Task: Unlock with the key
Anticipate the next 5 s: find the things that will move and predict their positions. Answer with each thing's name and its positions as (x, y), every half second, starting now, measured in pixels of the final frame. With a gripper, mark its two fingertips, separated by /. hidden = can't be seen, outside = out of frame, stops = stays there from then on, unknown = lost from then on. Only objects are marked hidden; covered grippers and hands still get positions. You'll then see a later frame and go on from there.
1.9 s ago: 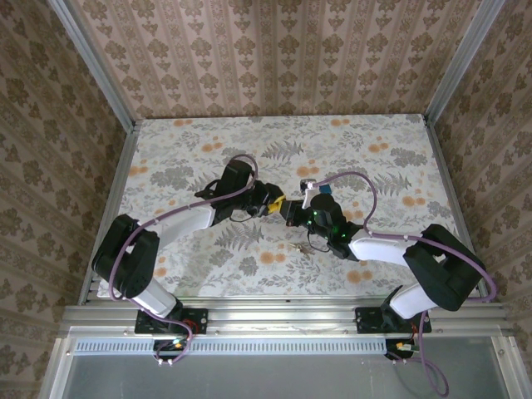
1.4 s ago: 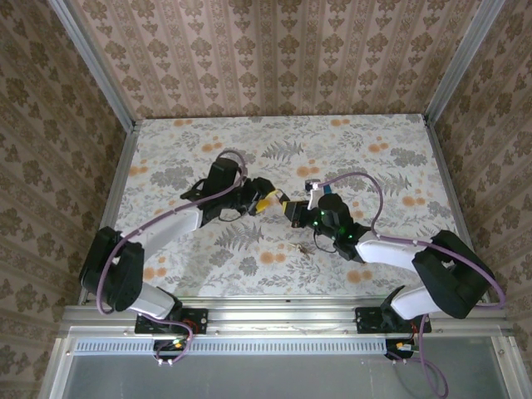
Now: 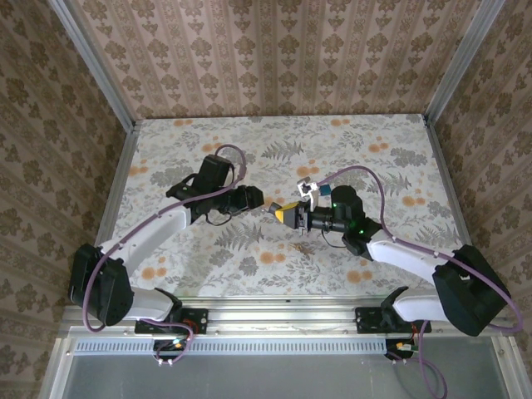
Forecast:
black padlock: (272, 208) (274, 204) (258, 200) (233, 201) (236, 203) (238, 204) (239, 206) hidden hidden hidden hidden
black padlock's keys: (279, 217) (280, 214) (265, 209) (240, 209) (243, 211) (246, 214) (247, 216) hidden hidden hidden hidden
robot's left gripper: (253, 205)/(264, 201) (244, 206)/(254, 201) (218, 204)/(229, 197) (220, 203)/(231, 195) (222, 205)/(232, 197) (223, 206)/(233, 198) (225, 207)/(236, 198) (245, 217)/(257, 210) (250, 214)/(262, 207) stops
robot's right gripper: (277, 212)/(278, 211) (279, 208)/(280, 208) (262, 203)/(263, 203) (238, 203)/(239, 203) (240, 204)/(240, 205) (244, 204)/(248, 206) (272, 213)/(279, 214) (297, 224)/(306, 223) (298, 246)/(307, 244) stops

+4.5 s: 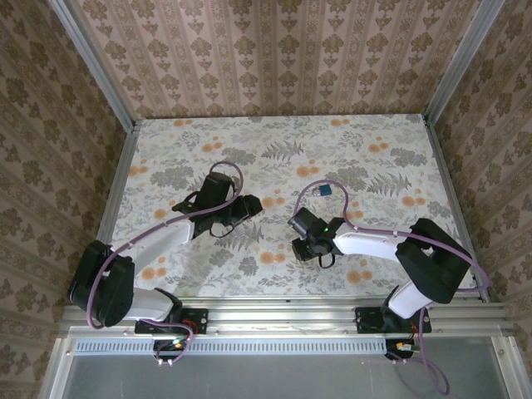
robot's left gripper: (250, 214)/(262, 207) (250, 214)/(262, 206) (250, 213)/(262, 206) (253, 216)/(264, 209) (253, 218)/(265, 211) (254, 218)/(265, 211) (254, 218)/(265, 211) (254, 218)/(265, 210) (254, 219)/(265, 212) (252, 216)/(263, 209) (269, 197)/(279, 193)
robot's right gripper: (299, 250)/(306, 248) (299, 250)/(305, 247) (295, 244)/(304, 239) (294, 245)/(303, 241) (294, 246)/(301, 243) (295, 246)/(301, 243) (297, 247)/(306, 242) (299, 247)/(305, 244) (302, 244)/(302, 244) (304, 221)/(304, 221) (302, 208)/(302, 208)

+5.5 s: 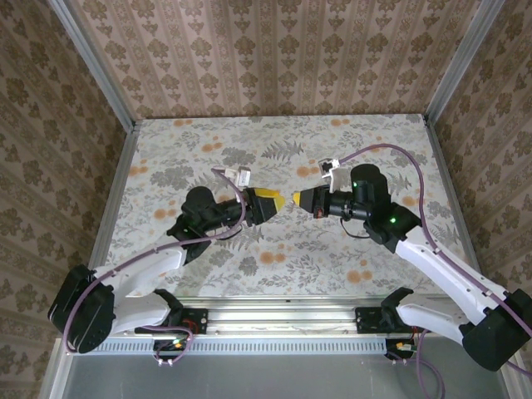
bunch of silver keys: (293, 204) (293, 202) (293, 200) (293, 201) (292, 203) (293, 204) (294, 207) (289, 212) (292, 217) (295, 220) (294, 221)
robot's left gripper: (278, 193)/(285, 201) (289, 200)/(293, 209) (293, 203)/(296, 208) (292, 204)/(294, 207) (290, 206)/(291, 207) (289, 207)/(290, 207) (288, 209)/(288, 209) (285, 214)/(285, 214) (291, 220)/(291, 220) stops
robot's right gripper: (295, 196)/(295, 196) (292, 196)/(292, 196) (294, 193)/(294, 193) (294, 193)/(294, 193) (294, 196)/(294, 196) (295, 195)/(295, 195) (297, 197)/(297, 197) (302, 201)/(306, 201) (295, 208)/(297, 207) (294, 214)/(295, 213) (294, 216)/(294, 216)

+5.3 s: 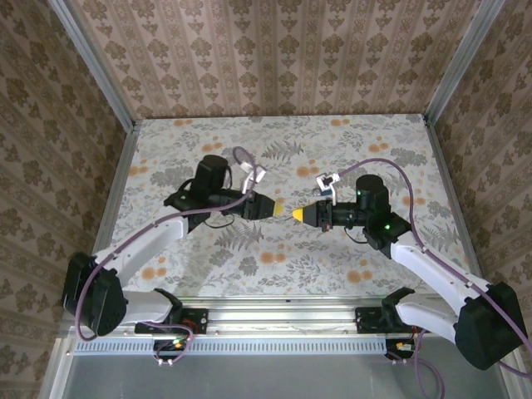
bunch of silver keys: (293, 220) (298, 203) (284, 200) (284, 192) (283, 193) (290, 198) (295, 207) (296, 209) (296, 209) (312, 208) (337, 213)
robot's left gripper: (278, 208)/(282, 210) (253, 193)/(260, 193) (268, 186)/(274, 185) (278, 185)/(282, 185) (281, 184)/(281, 184) (283, 190)/(283, 190) (290, 199)/(290, 199) (292, 196)/(292, 196) (292, 195)/(292, 195) (280, 188)/(290, 188) (288, 179)/(303, 177)
robot's right gripper: (294, 213)/(294, 213) (301, 197)/(301, 197) (287, 194)/(287, 194) (287, 187)/(287, 187) (287, 186)/(287, 187) (302, 194)/(306, 195) (296, 200)/(300, 200) (295, 202)/(297, 202) (296, 202)/(296, 202) (310, 202)/(310, 202) (346, 213)/(346, 213)

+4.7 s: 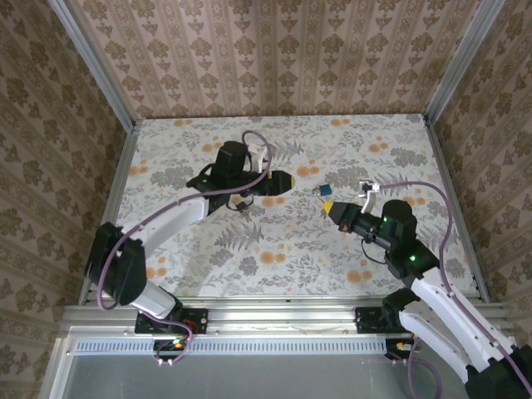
bunch of silver keys: (322, 207) (347, 218) (352, 228) stops
blue padlock: (322, 190) (322, 190) (322, 190) (322, 190) (325, 198) (324, 213) (323, 217) (322, 219) (309, 223) (302, 225) (302, 224)
robot's left gripper: (282, 183)/(295, 183) (295, 174)/(311, 173) (315, 173)/(331, 172) (322, 180)/(337, 179) (331, 191)/(342, 190) (329, 206)/(337, 207) (329, 211)/(340, 212) (336, 218)/(346, 220) (324, 223)/(334, 226) (299, 228)/(313, 232) (290, 227)/(309, 223)
robot's right gripper: (326, 204)/(326, 204) (352, 218)/(352, 218) (355, 227)/(355, 227) stops

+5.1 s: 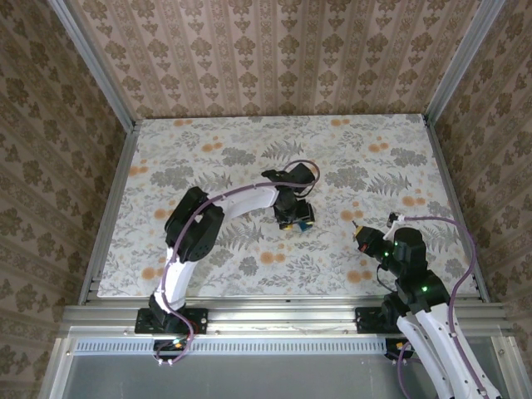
bunch of silver keys: (355, 228) (355, 229) (354, 230) (350, 229) (346, 228) (336, 228) (322, 224) (308, 218) (294, 214) (283, 214) (282, 216)
blue padlock: (303, 224) (301, 223) (290, 220) (273, 216) (270, 214) (269, 213) (266, 201) (264, 193) (265, 193) (267, 199) (270, 199)
robot's left gripper: (290, 227)/(310, 222) (292, 227)/(311, 221) (291, 226)/(304, 223) (263, 215)/(275, 213) (263, 216)/(277, 214) (265, 215)/(275, 213) (261, 199)/(272, 195) (259, 194)/(270, 190) (260, 194)/(271, 189) (263, 201)/(273, 194) (267, 202)/(277, 195)
robot's right gripper: (358, 229)/(358, 229) (359, 230)/(359, 230) (358, 231)/(358, 231) (353, 230)/(353, 230) (349, 228)/(349, 228) (339, 230)/(339, 230) (325, 221)/(325, 221) (314, 216)/(314, 216) (295, 213)/(295, 213) (287, 213)/(287, 213) (286, 215)/(286, 215)

